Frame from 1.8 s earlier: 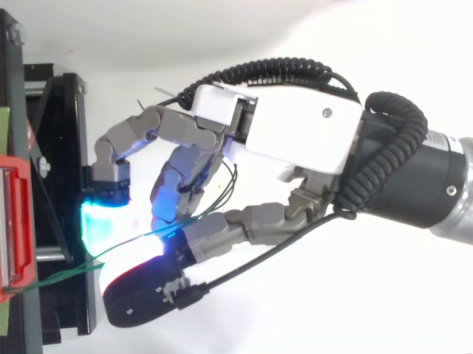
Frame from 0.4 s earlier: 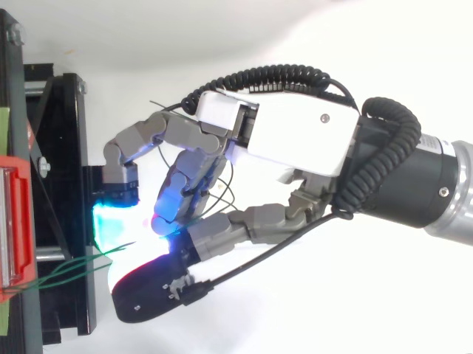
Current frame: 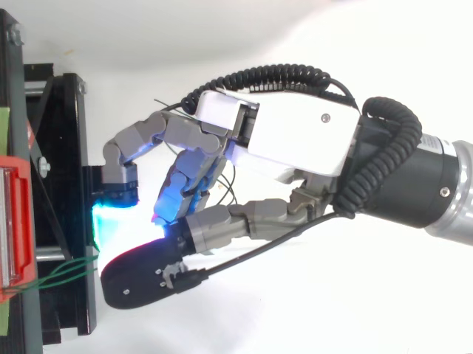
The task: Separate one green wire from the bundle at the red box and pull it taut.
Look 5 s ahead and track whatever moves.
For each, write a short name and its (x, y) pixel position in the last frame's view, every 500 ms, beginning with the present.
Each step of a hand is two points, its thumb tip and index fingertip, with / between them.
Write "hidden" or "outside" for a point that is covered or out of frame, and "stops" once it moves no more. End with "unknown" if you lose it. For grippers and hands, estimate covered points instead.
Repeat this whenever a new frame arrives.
thin green wire: (161, 229) (161, 231) (163, 236) (158, 228) (154, 223) (155, 224) (152, 220) stops
five-fingered robot hand: (103, 279)/(112, 257) (105, 280)/(113, 257) (115, 294)/(114, 257) (106, 280)/(109, 255) (103, 273)/(107, 253) (100, 271)/(106, 253) (106, 279)/(106, 255) (111, 291)/(106, 256) (106, 288)/(105, 255) (103, 276)/(105, 255) (107, 285)/(105, 256)

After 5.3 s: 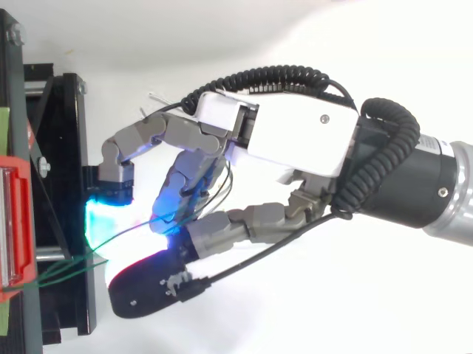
thin green wire: (154, 220) (152, 221) (152, 221) (153, 221) (155, 222) (157, 223) (156, 221) (157, 223) (159, 224) (160, 227) (160, 232)
green wire bundle: (156, 237) (154, 236) (153, 236) (154, 237) (156, 237) (157, 236) (157, 238) (160, 244) (163, 249) (166, 255) (166, 259)
five-fingered robot hand: (109, 291)/(105, 257) (106, 282)/(106, 256) (105, 280)/(106, 256) (109, 287)/(106, 256) (109, 287)/(107, 257) (103, 277)/(107, 257) (110, 285)/(107, 257) (120, 294)/(109, 263) (129, 303)/(111, 269) (134, 304)/(112, 274) (121, 275)/(112, 274)

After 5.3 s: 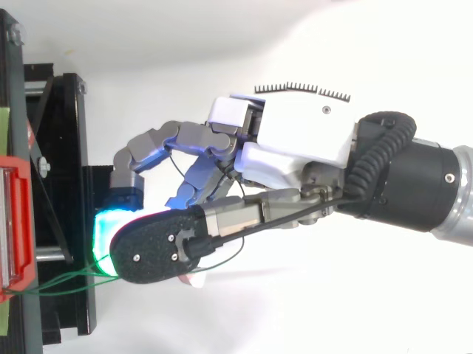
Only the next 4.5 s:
thin green wire: (160, 235) (159, 235) (155, 229) (140, 215) (129, 190) stops
green wire bundle: (166, 262) (164, 261) (159, 257) (169, 251) (173, 249) (164, 266) (161, 272) stops
five-fingered robot hand: (113, 258)/(112, 274) (110, 262)/(114, 274) (114, 261)/(117, 265) (152, 271)/(152, 256) (176, 262)/(172, 253) (167, 283)/(160, 269) (164, 291)/(155, 275) stops

